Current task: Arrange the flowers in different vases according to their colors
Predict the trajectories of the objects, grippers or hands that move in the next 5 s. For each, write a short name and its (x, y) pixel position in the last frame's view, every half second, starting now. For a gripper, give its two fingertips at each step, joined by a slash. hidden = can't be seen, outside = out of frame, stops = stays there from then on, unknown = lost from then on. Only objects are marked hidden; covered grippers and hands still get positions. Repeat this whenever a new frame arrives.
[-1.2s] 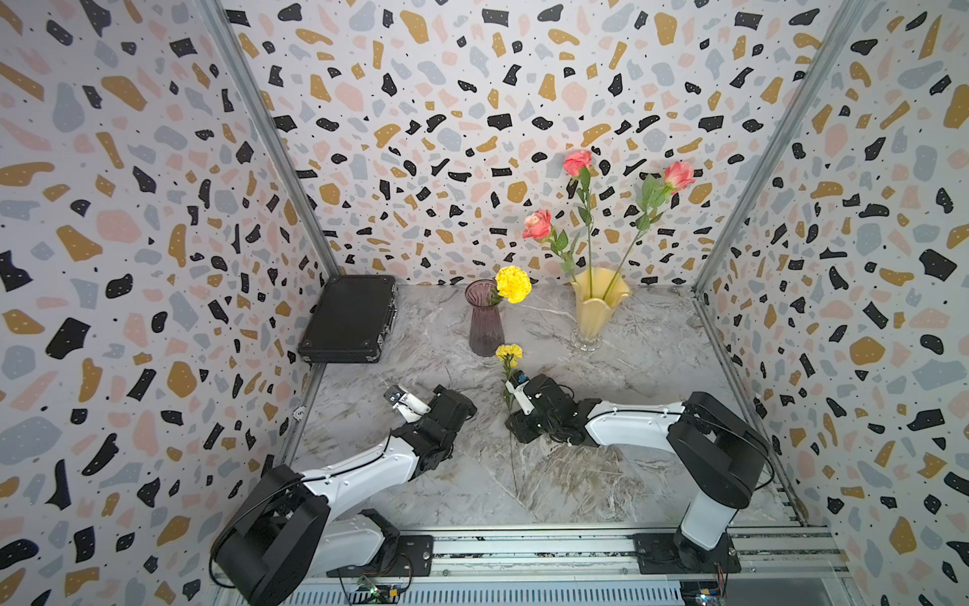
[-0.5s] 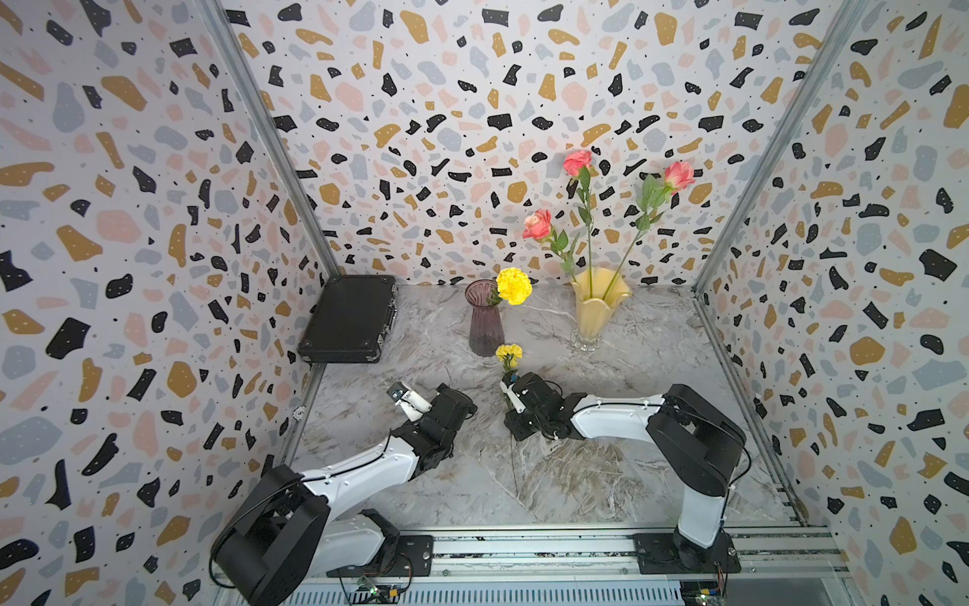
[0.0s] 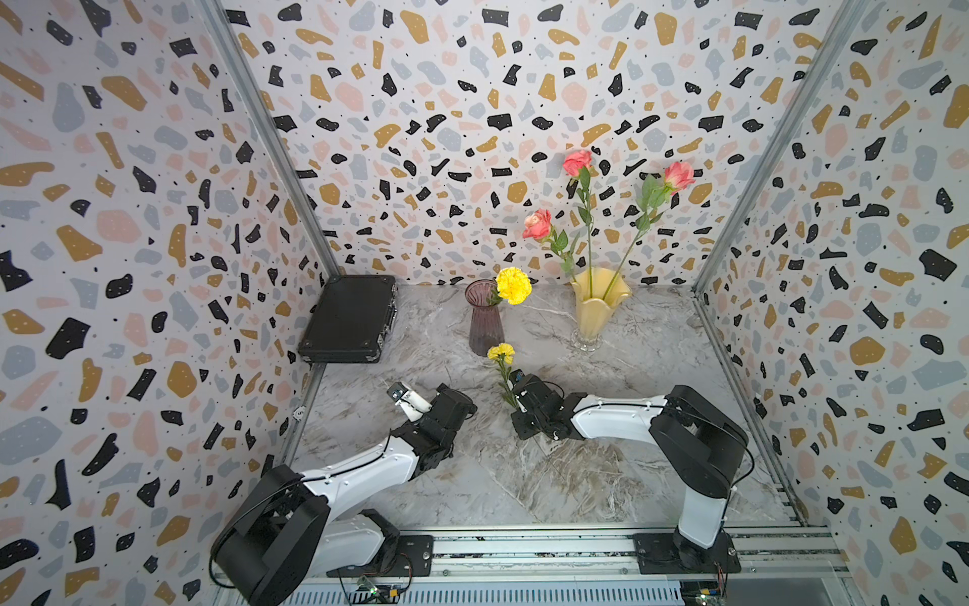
long-stemmed yellow flower: (518, 400) (539, 388) (525, 376) (510, 365) (450, 271) (457, 205) (468, 226) (471, 248) (468, 277) (467, 292) (462, 295)
robot's left gripper: (419, 415)/(444, 387) (438, 405)/(469, 386) (454, 395)/(485, 380) (421, 415)/(445, 387) (418, 421)/(441, 391) (420, 421)/(443, 391) (420, 421)/(443, 391) (420, 421)/(443, 391) (419, 419)/(441, 389) (425, 413)/(450, 386) (439, 401)/(465, 377)
robot's right gripper: (520, 418)/(521, 417) (543, 411)/(544, 411) (549, 396)/(550, 395) (518, 389)/(518, 389) (460, 303)/(461, 303) (455, 226)/(456, 225) (469, 235)/(470, 235) (468, 251)/(469, 251) (455, 259)/(473, 250) (440, 268)/(464, 252) (474, 324)/(498, 305)

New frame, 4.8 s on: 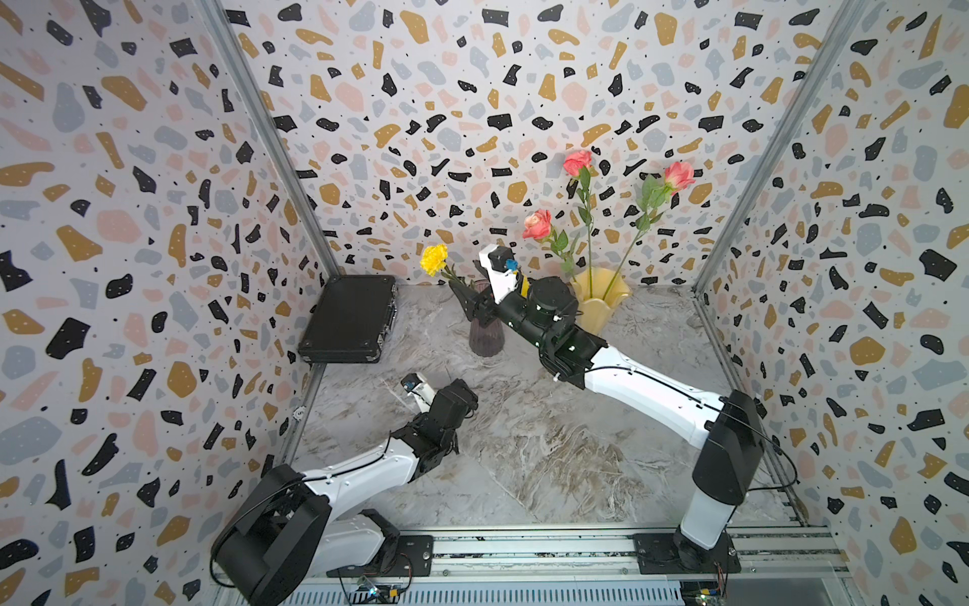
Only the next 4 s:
robot's left gripper: (437, 405)/(463, 380) (441, 399)/(466, 375) (458, 395)/(486, 376) (464, 403)/(493, 384) (464, 402)/(493, 383) (463, 402)/(492, 384) (446, 377)/(481, 366) (387, 384)/(428, 384) (380, 373)/(419, 372)
robot's right gripper: (449, 282)/(474, 264) (518, 384)/(543, 367) (550, 391)/(582, 376) (545, 392)/(577, 369) (595, 355)/(628, 340) (636, 364)/(676, 359) (639, 378)/(677, 377) stops

